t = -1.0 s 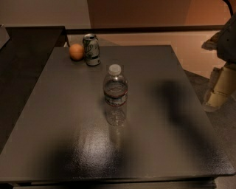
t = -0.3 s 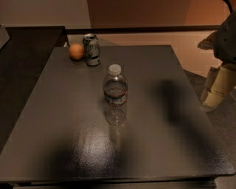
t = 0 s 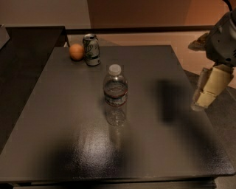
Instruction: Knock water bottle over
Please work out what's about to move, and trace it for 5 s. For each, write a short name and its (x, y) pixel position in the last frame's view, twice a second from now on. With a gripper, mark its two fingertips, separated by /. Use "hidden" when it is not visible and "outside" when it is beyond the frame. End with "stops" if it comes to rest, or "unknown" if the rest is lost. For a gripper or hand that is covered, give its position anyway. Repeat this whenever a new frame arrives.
clear plastic water bottle: (116, 96) (116, 96) (116, 96) (116, 96) (116, 96) (116, 96) (116, 96) (117, 92) (122, 85) (130, 77) (138, 77)
robot gripper: (196, 108)/(189, 47) (176, 110)/(169, 52) (158, 113)/(150, 56) (147, 118)/(137, 63) (136, 120)/(126, 66) (125, 119)/(115, 68) (112, 114)/(105, 70) (108, 101)/(105, 76) (112, 90)/(110, 70) (118, 85)/(116, 65) (126, 86)/(124, 66)

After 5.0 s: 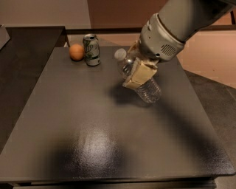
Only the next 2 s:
clear plastic water bottle: (138, 77) (142, 83) (145, 89) (148, 92) (149, 92)
robot gripper: (126, 86)/(124, 66) (132, 93)/(130, 73) (137, 101)/(135, 80) (139, 105)/(138, 85) (140, 107)/(139, 87)

